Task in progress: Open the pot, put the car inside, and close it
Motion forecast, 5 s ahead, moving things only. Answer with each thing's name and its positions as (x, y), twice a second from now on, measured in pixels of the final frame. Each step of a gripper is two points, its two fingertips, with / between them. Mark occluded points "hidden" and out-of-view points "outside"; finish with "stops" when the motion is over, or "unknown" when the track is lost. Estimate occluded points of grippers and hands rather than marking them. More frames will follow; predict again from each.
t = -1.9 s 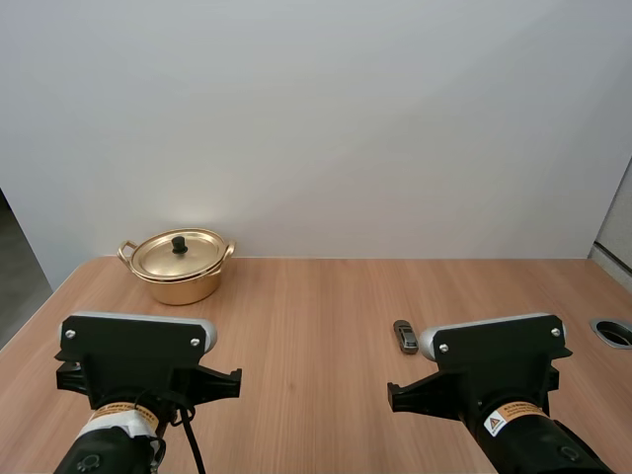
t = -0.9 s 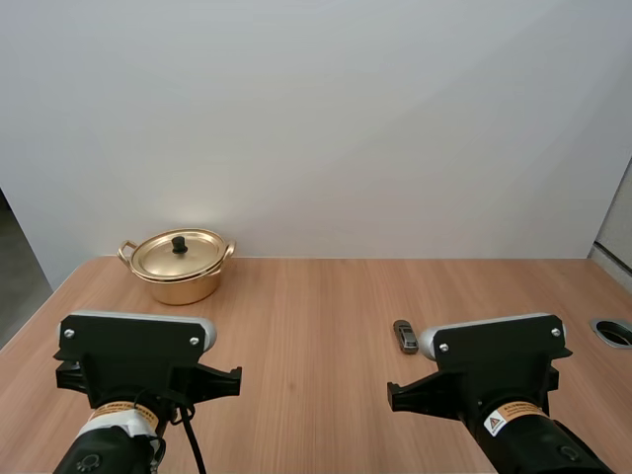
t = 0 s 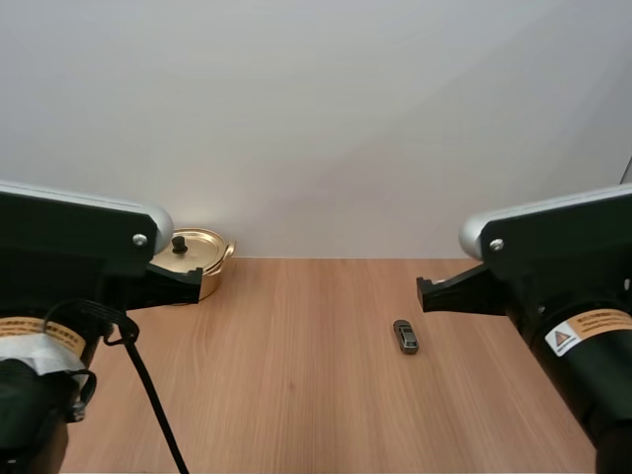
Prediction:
robot's left gripper: (109, 216)/(109, 216) (93, 189)/(93, 189) (73, 112)/(73, 112) (100, 94)/(100, 94) (122, 190)/(169, 202) (135, 211)/(178, 223) (148, 233)/(186, 246) (165, 234)/(195, 244) (168, 233)/(197, 242) (168, 234)/(198, 243) (158, 247)/(185, 253)
robot's right gripper: (484, 228)/(484, 228) (467, 241)/(467, 241) (459, 268)/(459, 268) (459, 270)/(459, 270) (457, 275)/(457, 275) (458, 275)/(458, 275) (467, 274)/(467, 274) (472, 276)/(472, 276) stops

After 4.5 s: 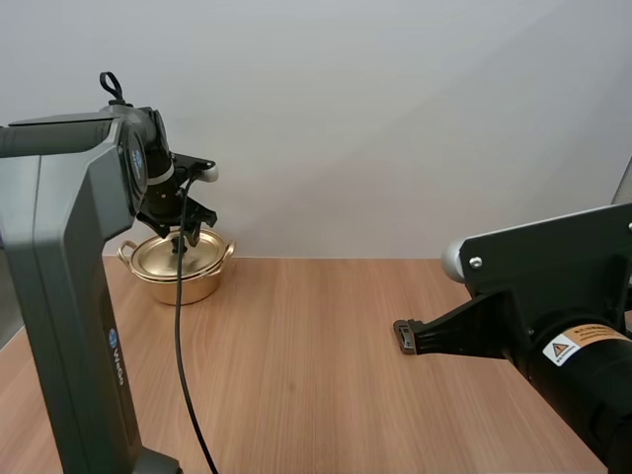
gold pot lid with black knob: (179, 254) (176, 252) (174, 250) (179, 194) (191, 102) hidden hidden hidden hidden hidden hidden
robot's left gripper: (168, 234)/(198, 243) (158, 247)/(185, 253) (170, 246)/(183, 249) (166, 215)/(180, 219) (179, 97)/(197, 97) outside outside outside outside outside outside
robot's right gripper: (472, 277)/(472, 277) (472, 278)/(472, 278) (472, 278)/(472, 278) (471, 280)/(471, 280) (461, 275)/(461, 275) (442, 240)/(442, 240) (393, 268)/(433, 262) (388, 293)/(426, 289) (391, 315)/(427, 310) (394, 336)/(425, 330) (403, 336)/(421, 331)

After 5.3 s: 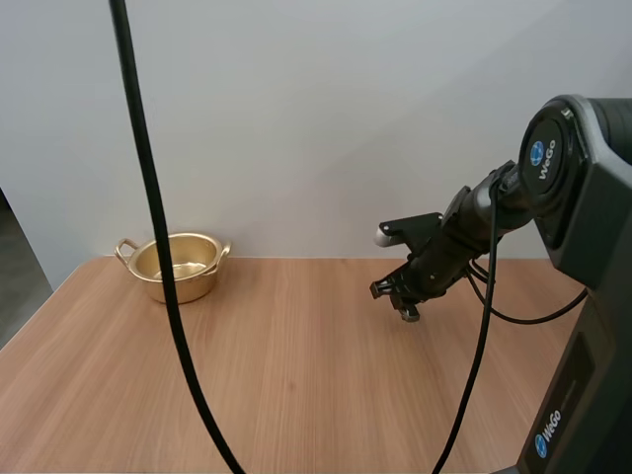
gold pot lid with black knob: hidden hidden hidden hidden hidden hidden hidden hidden hidden (103, 51) (120, 100)
gold two-handled pot: (175, 268) (175, 268) (172, 265) (169, 262) (166, 260) (164, 255) (164, 257) (164, 257) (172, 266) stops
dark gray toy car: (406, 307) (322, 258) (267, 246) (212, 235) (171, 231) (164, 243) (167, 248) (163, 264) (166, 274) stops
robot's left gripper: outside outside outside outside outside outside outside outside outside outside (109, 134)/(134, 139)
robot's right gripper: (395, 306)/(412, 302) (310, 251)/(325, 248) (213, 242)/(229, 235) (188, 242)/(202, 234) (168, 235)/(182, 228) (164, 256)/(176, 246) (166, 257)/(179, 246) (164, 259)/(181, 245) (191, 232)/(191, 232) (258, 173)/(258, 173) (346, 100)/(346, 100)

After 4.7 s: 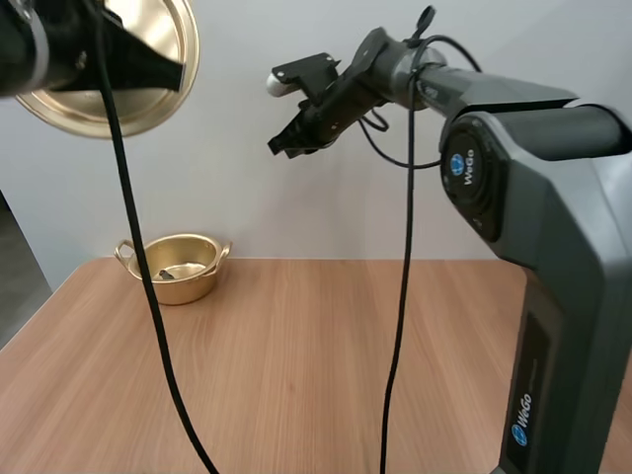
gold pot lid with black knob: (103, 51) (132, 133) (162, 215) (170, 237) (173, 244) (175, 250) (177, 257) stops
robot's left gripper: (70, 31)/(105, 42) (120, 158)/(142, 162) (157, 217)/(173, 220) (167, 238)/(182, 240) (173, 239)/(186, 241) (167, 249)/(181, 251) (173, 254)/(186, 257) (161, 221)/(194, 227) (177, 131)/(218, 135) (164, 130)/(216, 124) (187, 196)/(247, 195)
robot's right gripper: (291, 150)/(291, 150) (389, 51)/(389, 51) outside outside outside outside outside outside (446, 41)/(446, 41) (416, 97)/(416, 97) (410, 191)/(410, 191)

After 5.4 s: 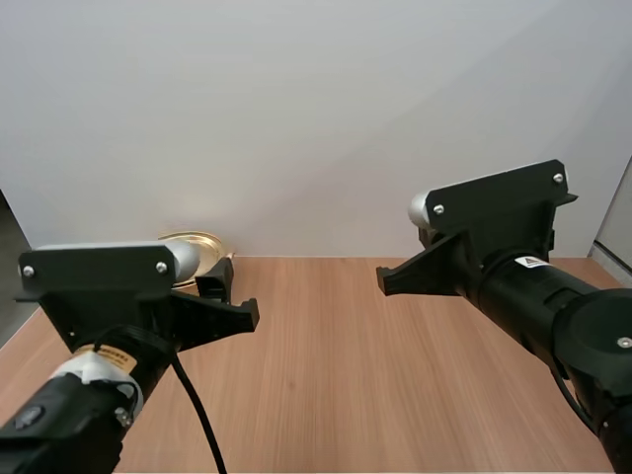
robot's left gripper: (167, 267)/(227, 265) (149, 328)/(206, 322) (140, 338)/(198, 334) (140, 336)/(199, 332) (162, 335)/(178, 333) (171, 324)/(171, 324) stops
robot's right gripper: (425, 233)/(425, 233) (423, 284)/(423, 284) (419, 324)/(419, 324) (435, 341)/(435, 341) (434, 346)/(434, 346) (430, 346)/(430, 346) (431, 345)/(431, 345) (437, 329)/(437, 329) (440, 348)/(440, 348) (458, 350)/(458, 350) (458, 350)/(458, 350)

